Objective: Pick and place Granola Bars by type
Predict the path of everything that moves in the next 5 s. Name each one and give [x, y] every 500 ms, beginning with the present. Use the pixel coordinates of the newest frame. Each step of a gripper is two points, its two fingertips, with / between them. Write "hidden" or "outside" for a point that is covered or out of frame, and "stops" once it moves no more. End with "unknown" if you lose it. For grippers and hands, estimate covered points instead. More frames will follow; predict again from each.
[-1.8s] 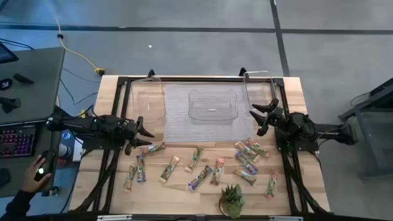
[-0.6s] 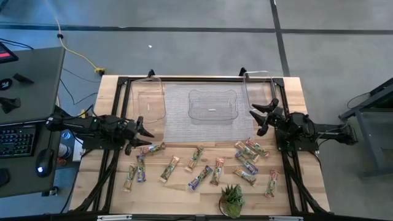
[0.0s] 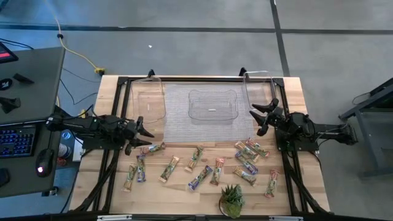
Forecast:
red granola bar: [153, 149] [153, 149] [153, 149] [153, 149] [153, 149] [153, 149] [153, 149] [152, 149] hidden [148, 99] [147, 95]
robot's left gripper: [154, 138]/[152, 144] [155, 133]/[153, 139] [161, 132]/[160, 138] [162, 137]/[161, 143] [160, 138]/[160, 147] [160, 140]/[161, 149] [158, 141]/[161, 150] [162, 145]/[163, 149] [156, 115]/[158, 119] [153, 89]/[155, 92] [153, 91]/[154, 94]

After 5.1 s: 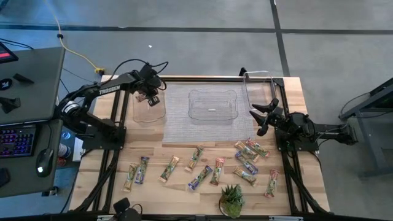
robot's left gripper: [154, 91]/[155, 93] [153, 93]/[154, 95] [150, 89]/[153, 95] [156, 98]/[159, 105] [172, 132]/[173, 140] [180, 154]/[181, 163] [179, 152]/[180, 162] [179, 151]/[180, 161] stops
robot's right gripper: [249, 111]/[252, 106] [249, 111]/[252, 106] [249, 111]/[252, 106] [249, 111]/[252, 106] [249, 111]/[252, 106] [249, 111]/[252, 106] [250, 110]/[252, 105] [259, 98]/[262, 94] [254, 102]/[256, 96] [242, 131]/[244, 126] [254, 148]/[257, 142]

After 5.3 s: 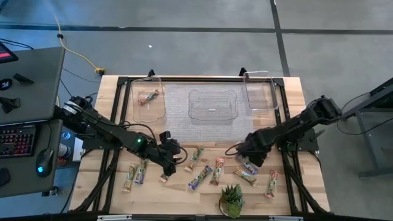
red granola bar: hidden hidden hidden hidden [192, 113] [167, 105] [148, 99] stops
robot's left gripper: [180, 149]/[181, 158] [180, 149]/[181, 158] [180, 149]/[181, 158] [172, 137]/[174, 147] [155, 111]/[158, 122] [142, 101]/[146, 112] [140, 102]/[144, 113] [141, 104]/[144, 115] [141, 104]/[144, 115] [141, 105]/[144, 116] [140, 114]/[142, 125]
robot's right gripper: [264, 151]/[267, 146] [263, 155]/[266, 150] [262, 156]/[263, 152] [248, 151]/[250, 148] [186, 116]/[187, 112] [158, 101]/[158, 97] [149, 102]/[150, 98] [152, 102]/[153, 99] stops

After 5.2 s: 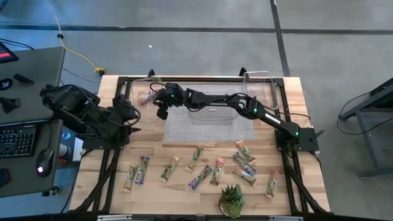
red granola bar: [150, 99] [150, 99] [155, 102] [158, 104] stops
red granola bar: [272, 184] [272, 184] [272, 184] [272, 184] [272, 184] [272, 184] [272, 184] [272, 184] [269, 181] [262, 176] [254, 172]
robot's left gripper: [140, 118]/[141, 129] [139, 119]/[140, 130] [139, 119]/[140, 130] [139, 119]/[140, 130] [140, 119]/[140, 130] [145, 122]/[146, 133] [149, 123]/[149, 134] [151, 123]/[152, 134] stops
robot's right gripper: [153, 102]/[154, 100] [150, 104]/[151, 101] [150, 105]/[151, 100] [145, 102]/[146, 96] [171, 119]/[170, 111] [224, 153]/[226, 145] [258, 170]/[262, 164] [267, 178]/[273, 175] [273, 177]/[278, 175] [255, 167]/[260, 163] [253, 163]/[257, 160]

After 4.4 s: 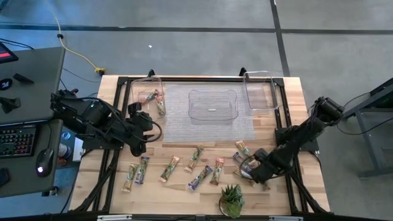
red granola bar: [263, 177] [254, 171] [255, 173] [248, 161] [201, 129] [155, 97] [152, 107] stops
robot's left gripper: [152, 123]/[154, 134] [152, 123]/[154, 134] [152, 123]/[154, 134] [153, 123]/[154, 134] [154, 121]/[156, 132] [153, 122]/[156, 132] [153, 123]/[155, 134] [148, 129]/[150, 139] [138, 151]/[143, 159] [137, 161]/[144, 166] [139, 161]/[145, 166]
robot's right gripper: [260, 170]/[265, 166] [253, 164]/[258, 160] [256, 166]/[256, 166] [242, 146]/[242, 146] [187, 94]/[187, 94] [155, 93]/[155, 92] [152, 101]/[153, 99] [148, 100]/[150, 95] [174, 92]/[176, 86] [191, 90]/[193, 83] [192, 92]/[194, 86]

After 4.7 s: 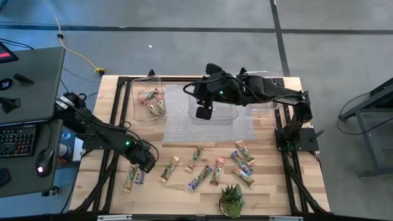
blue granola bar: [142, 170] [142, 169] [141, 168] [156, 152] [181, 127] [195, 103] [200, 100] [204, 100] [208, 102] stops
robot's left gripper: [138, 161]/[144, 166] [139, 160]/[145, 165] [143, 160]/[146, 163] [152, 163]/[154, 164] [183, 127]/[184, 128] [195, 94]/[196, 96] [199, 94]/[201, 98] [202, 92]/[205, 97] [202, 76]/[204, 83] [197, 76]/[198, 83] [195, 79]/[196, 86]
robot's right gripper: [192, 92]/[194, 86] [192, 92]/[194, 86] [192, 92]/[194, 86] [192, 93]/[194, 86] [218, 104]/[220, 98] [226, 118]/[228, 113] [213, 139]/[214, 134] [205, 176]/[203, 171] [200, 174]/[198, 169] [202, 180]/[198, 173] [204, 180]/[200, 173]

